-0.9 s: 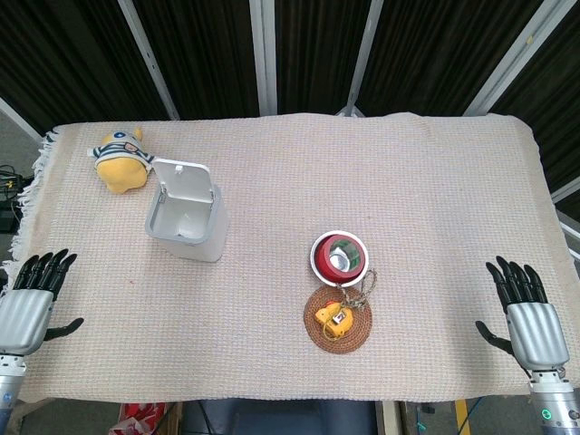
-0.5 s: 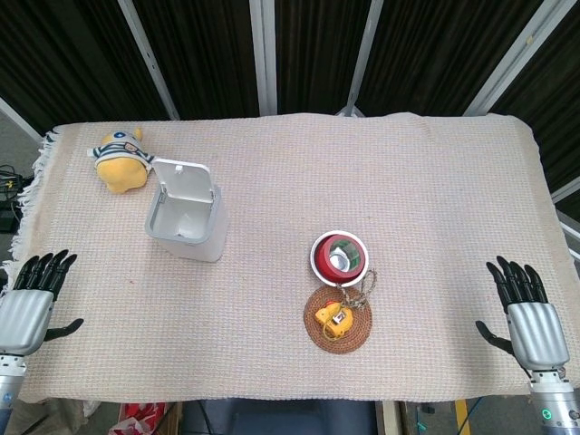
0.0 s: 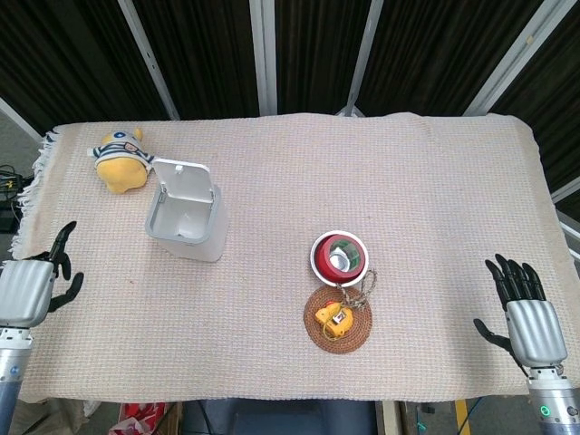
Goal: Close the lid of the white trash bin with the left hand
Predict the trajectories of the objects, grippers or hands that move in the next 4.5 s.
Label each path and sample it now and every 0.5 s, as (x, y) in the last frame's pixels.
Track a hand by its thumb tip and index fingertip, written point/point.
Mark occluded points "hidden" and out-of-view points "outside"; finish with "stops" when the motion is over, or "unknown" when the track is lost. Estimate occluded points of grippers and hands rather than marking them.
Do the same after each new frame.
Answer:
white trash bin lid: (184, 180) (184, 180) (184, 180) (184, 180) (185, 186) (183, 204) (183, 210) stops
left robot hand: (81, 274)/(74, 222) (101, 215)/(111, 169) (141, 179)/(153, 138) (166, 181)/(178, 152) (165, 189)/(178, 175) (158, 214)/(172, 205) (158, 226)/(173, 218) (157, 227)/(172, 219) (147, 239)/(158, 205) (137, 252)/(145, 190)

